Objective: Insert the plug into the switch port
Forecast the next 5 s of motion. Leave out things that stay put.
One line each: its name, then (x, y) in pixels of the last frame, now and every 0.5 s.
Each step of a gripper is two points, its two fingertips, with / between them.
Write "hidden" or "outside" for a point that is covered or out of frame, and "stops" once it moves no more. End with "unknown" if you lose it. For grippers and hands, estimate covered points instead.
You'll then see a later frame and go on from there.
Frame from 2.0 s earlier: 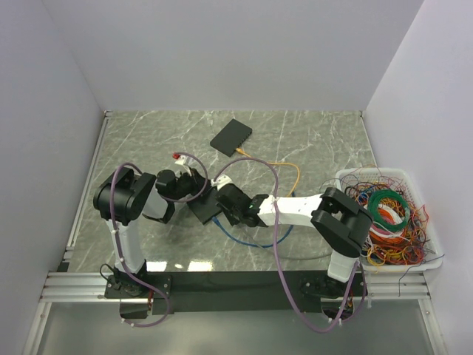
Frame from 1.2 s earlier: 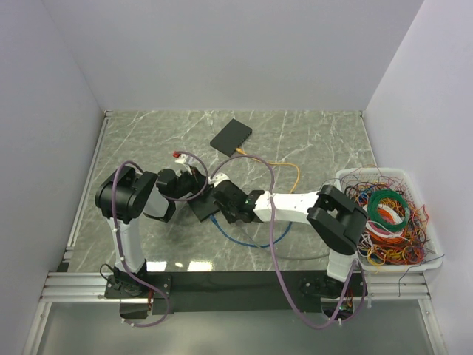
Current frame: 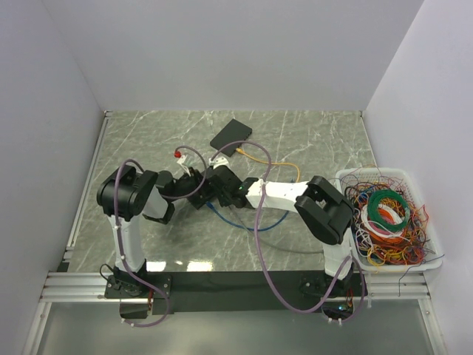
black network switch: (205, 187) (205, 182) (205, 181) (207, 181) (212, 182) (217, 181) (220, 177) (222, 174) (222, 173) (227, 183) (234, 195)
blue ethernet cable: (256, 217) (255, 215) (255, 214) (257, 214) (261, 213) (264, 212) (267, 210) (269, 209) (269, 209) (270, 219) (271, 234)
grey ethernet cable: (265, 241) (263, 239) (263, 239) (265, 239) (269, 239) (272, 239) (274, 237) (275, 236) (275, 236) (276, 245) (278, 258)
robot's left gripper: (219, 184)/(223, 186) (203, 172)/(211, 172) (197, 161)/(205, 159) (203, 171)/(208, 170) (208, 171)/(213, 172) (217, 170)/(222, 172) (221, 167)/(226, 170) (225, 165)/(230, 169) (224, 165)/(231, 169) (230, 172)/(236, 176) (238, 182)/(243, 186)
robot's right gripper: (224, 197)/(224, 197) (223, 193)/(223, 193) (223, 194)/(223, 194) (225, 195)/(225, 195) (230, 194)/(230, 194) (235, 193)/(235, 193) (238, 190)/(238, 190) (240, 186)/(240, 186) (240, 186)/(240, 186) (233, 190)/(243, 185) (230, 173)/(242, 169)

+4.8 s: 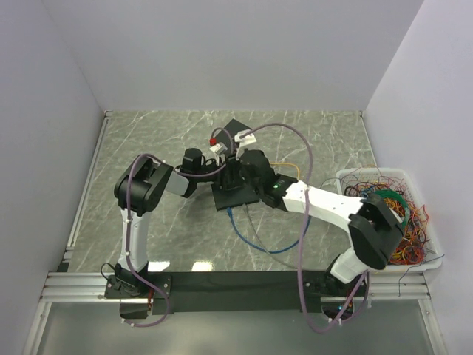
black network switch: (235, 194) (234, 196) (231, 196) (219, 195) (204, 193) stops
blue ethernet cable: (271, 233) (271, 236) (269, 236) (262, 236) (251, 234) stops
grey ethernet cable: (278, 257) (277, 258) (276, 258) (269, 256) (260, 254) stops
robot's left gripper: (238, 182)/(243, 186) (234, 181)/(241, 184) (213, 168)/(225, 169) (197, 162)/(211, 163) (183, 167)/(197, 166) (176, 184)/(189, 181) (155, 187)/(169, 181) (130, 198)/(150, 189) (131, 182)/(152, 177) (133, 172)/(154, 167) (133, 171)/(157, 166)
robot's right gripper: (226, 168)/(238, 164) (241, 188)/(256, 184) (242, 200)/(261, 199) (228, 198)/(246, 198) (208, 181)/(225, 179) (237, 193)/(256, 187) (256, 218)/(273, 212) (258, 226)/(274, 219) (259, 228)/(275, 222) (257, 229)/(274, 222) (253, 199)/(276, 191)

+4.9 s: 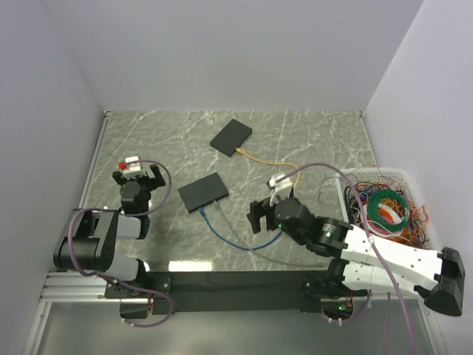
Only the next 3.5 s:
robot's right gripper: (249, 214)/(272, 204) (279, 179)/(301, 174) (289, 185)/(308, 178) (315, 178)/(335, 177) (308, 167)/(327, 162) (298, 169)/(317, 163) (301, 172)/(323, 169) (305, 170)/(328, 168)

